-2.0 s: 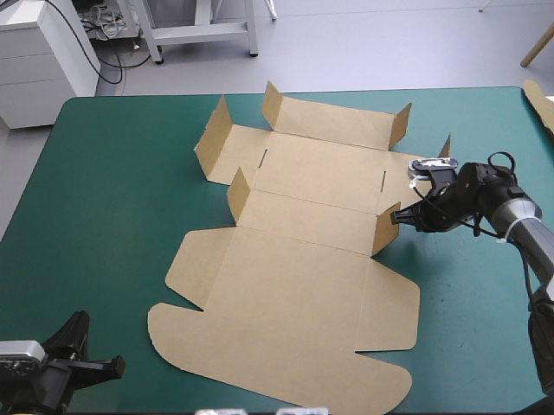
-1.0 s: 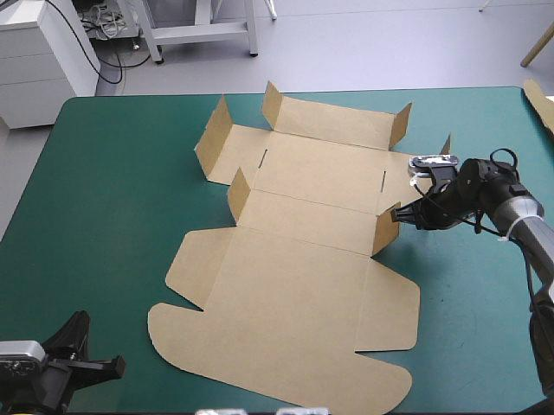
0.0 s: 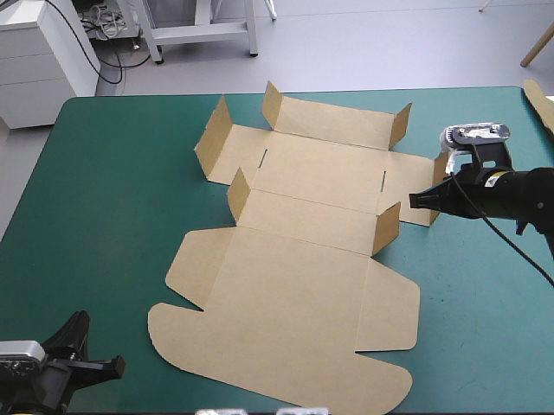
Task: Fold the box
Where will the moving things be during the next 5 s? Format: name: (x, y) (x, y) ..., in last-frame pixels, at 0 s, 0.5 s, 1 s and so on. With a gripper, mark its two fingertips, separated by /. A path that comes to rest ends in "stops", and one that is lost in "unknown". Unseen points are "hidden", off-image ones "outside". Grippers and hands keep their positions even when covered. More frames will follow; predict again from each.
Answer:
brown cardboard box: (300, 254) (300, 254) (300, 254) (300, 254) (300, 254) (301, 254) (298, 252) (278, 254) (282, 259) (290, 261) (288, 262)
right gripper: (434, 207)/(438, 208) (424, 217)/(452, 215) (417, 222)/(460, 220) (389, 219)/(435, 223) (367, 229)/(402, 234) (381, 234)/(385, 235) (371, 221)/(376, 222) (333, 196)/(337, 194) (309, 186)/(311, 182) (300, 182)/(300, 178) (294, 183)/(294, 178)

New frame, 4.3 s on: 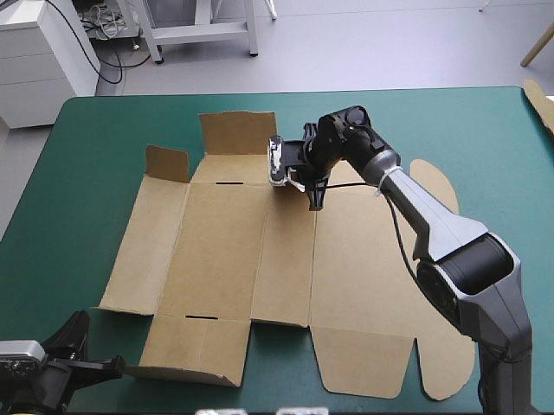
left gripper: (82, 313)/(122, 360) (82, 313)/(122, 360) (82, 313)/(122, 360) (82, 313)/(122, 360) (82, 313)/(122, 360) (57, 291)/(99, 294) (76, 224)/(105, 229) (104, 174)/(122, 186) (112, 214)/(114, 227) (120, 254)/(105, 268) (140, 279)/(115, 288)
right gripper: (302, 182)/(302, 177) (296, 182)/(297, 178) (291, 183)/(291, 179) (285, 184)/(286, 180) (282, 180)/(292, 170) (365, 190)/(382, 175) (401, 256)/(421, 229) (428, 329)/(448, 290) (432, 341)/(452, 295) (436, 352)/(456, 300) (437, 356)/(458, 302)

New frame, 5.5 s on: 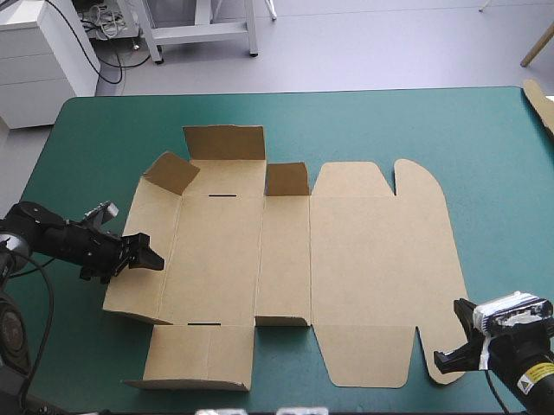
brown cardboard box: (291, 263) (293, 263) (288, 265) (283, 267) (280, 270) (283, 282) (286, 291) (287, 294) (290, 297) stops
left gripper: (163, 265)/(134, 278) (153, 268)/(149, 272) (165, 239)/(161, 240) (177, 209)/(174, 208) (191, 185)/(188, 181) (212, 181)/(211, 177) (225, 185)/(225, 180) (231, 197)/(231, 192) (236, 205)/(236, 200) (240, 211)/(240, 206) (240, 211)/(240, 205)
right gripper: (437, 356)/(458, 302) (437, 356)/(458, 302) (437, 357)/(458, 302) (437, 357)/(458, 302) (437, 357)/(458, 303) (437, 357)/(457, 303) (437, 357)/(457, 303) (436, 357)/(455, 303) (435, 347)/(439, 299) (427, 309)/(421, 268) (404, 199)/(406, 171)

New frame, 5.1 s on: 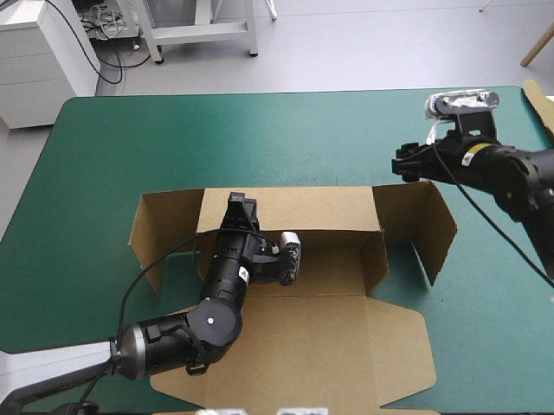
brown cardboard box: (292, 299) (292, 299) (290, 300) (287, 301) (284, 303) (282, 303) (281, 303) (274, 302) (271, 302) (273, 302) (296, 284)
left gripper: (241, 210)/(241, 205) (241, 210)/(241, 205) (239, 211)/(239, 206) (237, 211)/(237, 206) (236, 211)/(236, 206) (235, 211)/(235, 206) (235, 211)/(235, 206) (230, 209)/(230, 204) (234, 223)/(240, 195) (242, 236)/(250, 186) (244, 238)/(252, 186)
right gripper: (403, 177)/(411, 151) (394, 187)/(419, 173) (393, 193)/(427, 186) (398, 201)/(431, 193) (407, 249)/(408, 224) (389, 289)/(363, 266) (366, 298)/(344, 268) (348, 292)/(349, 250) (344, 288)/(352, 242) (341, 280)/(352, 239) (358, 225)/(374, 207)

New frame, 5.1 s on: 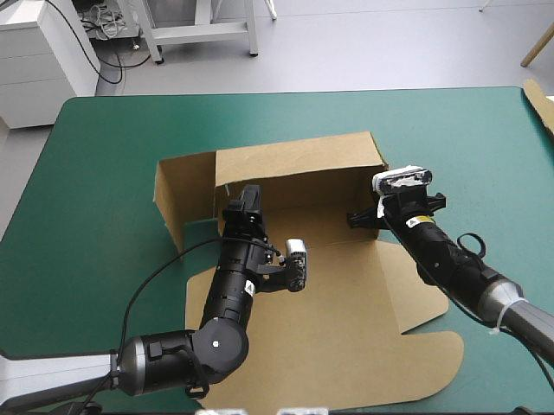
brown cardboard box: (304, 277) (305, 275) (306, 273) (305, 272) (301, 273) (297, 273) (306, 283) (315, 293) stops
left gripper: (244, 238)/(253, 187) (216, 205)/(225, 183) (188, 173)/(197, 179) (156, 154)/(164, 178) (116, 159)/(123, 181) (76, 164)/(82, 185) stops
right gripper: (365, 206)/(382, 195) (368, 201)/(381, 193) (371, 197)/(381, 191) (372, 192)/(380, 188) (370, 186)/(377, 184) (368, 180)/(374, 179) (366, 183)/(374, 182) (364, 187)/(374, 185) (360, 176)/(391, 171) (375, 169)/(413, 163) (373, 185)/(411, 179)

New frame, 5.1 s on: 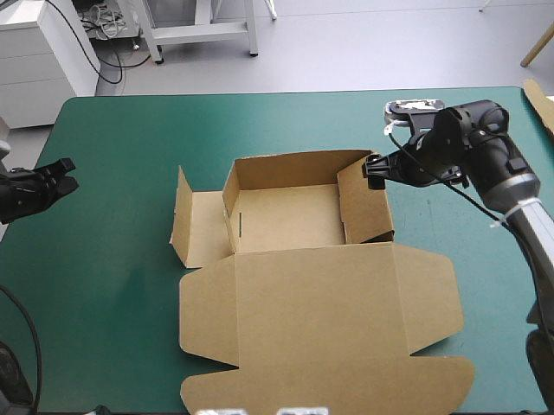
brown cardboard box: (317, 296) (317, 295) (318, 294) (316, 283) (311, 253) (307, 231) (305, 221) (305, 214) (313, 223) (312, 228) (306, 230)
left gripper: (74, 164)/(78, 184) (74, 165)/(78, 185) (75, 166)/(79, 185) (76, 169)/(80, 186) (80, 176)/(82, 186) (99, 177)/(101, 182) (142, 169)/(144, 174) (182, 163)/(183, 168) (213, 165)/(213, 171) (228, 160)/(228, 167) (222, 151)/(224, 158)
right gripper: (373, 188)/(410, 182) (374, 197)/(399, 193) (374, 206)/(388, 203) (378, 198)/(384, 197) (385, 164)/(391, 163) (385, 141)/(391, 140) (374, 133)/(381, 132) (365, 128)/(371, 126) (360, 130)/(366, 128) (353, 132)/(359, 130) (347, 133)/(353, 131)

